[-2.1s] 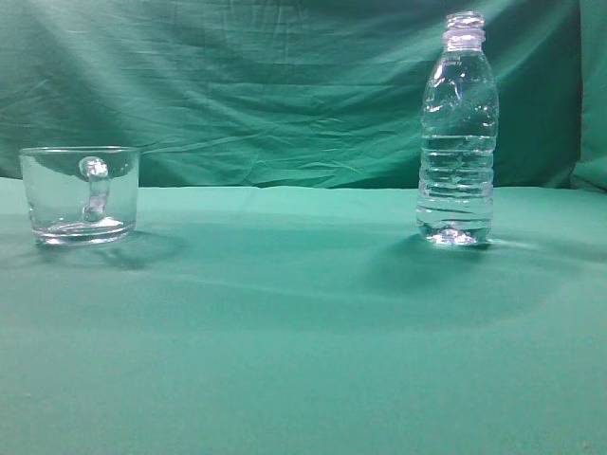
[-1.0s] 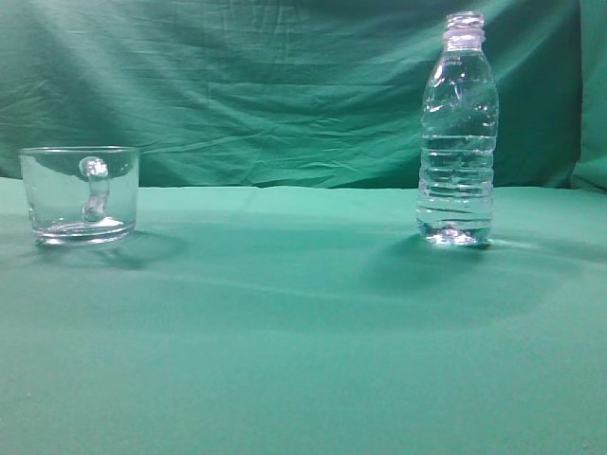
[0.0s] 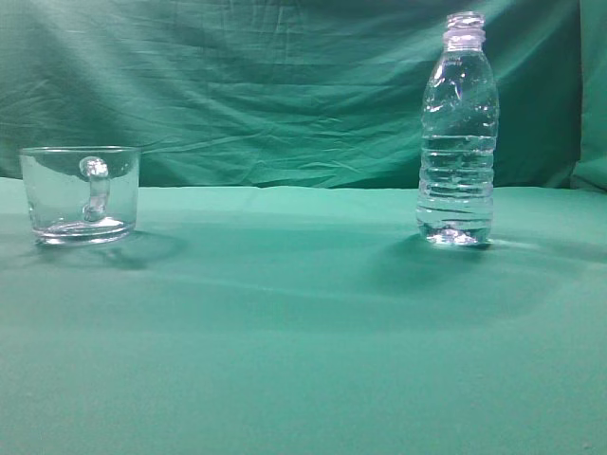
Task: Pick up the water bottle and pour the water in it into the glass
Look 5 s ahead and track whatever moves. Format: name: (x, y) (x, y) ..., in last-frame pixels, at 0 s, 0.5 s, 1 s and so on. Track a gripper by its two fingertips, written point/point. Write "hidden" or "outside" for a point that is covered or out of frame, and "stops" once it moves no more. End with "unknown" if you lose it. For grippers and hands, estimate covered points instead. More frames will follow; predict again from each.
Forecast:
clear plastic water bottle: (458, 131) (458, 131) (458, 131) (458, 131) (458, 131) (456, 131) (430, 97) (340, 31) (247, 60) (194, 111) (184, 99)
black robot gripper: outside outside (520, 13)/(593, 27) (440, 92)/(533, 112) (407, 143)/(471, 153) (409, 150)/(450, 152) (389, 118)/(426, 119) (314, 61)/(341, 53) (236, 97)/(255, 84) (189, 150)/(210, 145) (211, 149)/(218, 130)

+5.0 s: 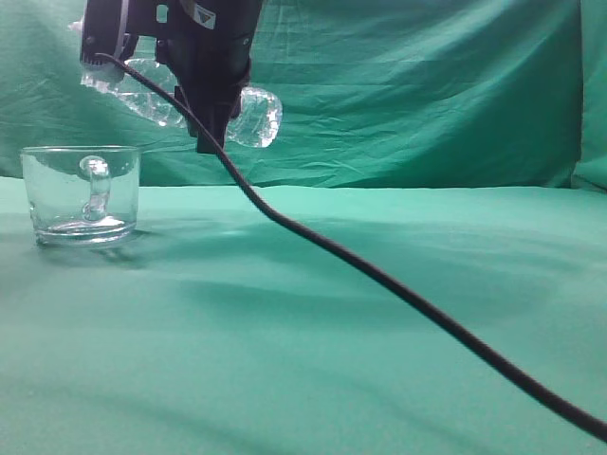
clear plastic water bottle: (183, 100) (190, 91) (198, 88) (199, 87) (202, 93) (221, 79) (306, 27) (411, 8) (454, 47) (465, 101) (470, 132)
black robot gripper: (209, 150)/(218, 131) (231, 143)/(214, 122) (241, 140)/(218, 119) (243, 139)/(219, 118) (237, 145)/(221, 125) (195, 104)/(228, 113) outside (407, 42)/(451, 40) (413, 74)/(458, 73) (424, 126)/(468, 124) (421, 152)/(478, 152)

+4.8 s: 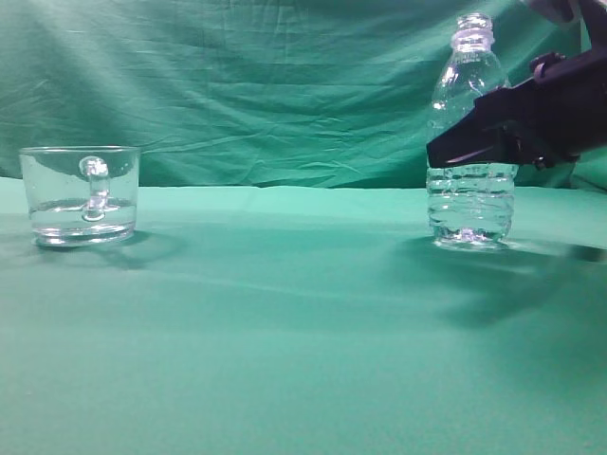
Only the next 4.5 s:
black robot gripper: (430, 156)/(474, 155) (409, 145)/(483, 147) outside outside outside outside outside outside outside outside

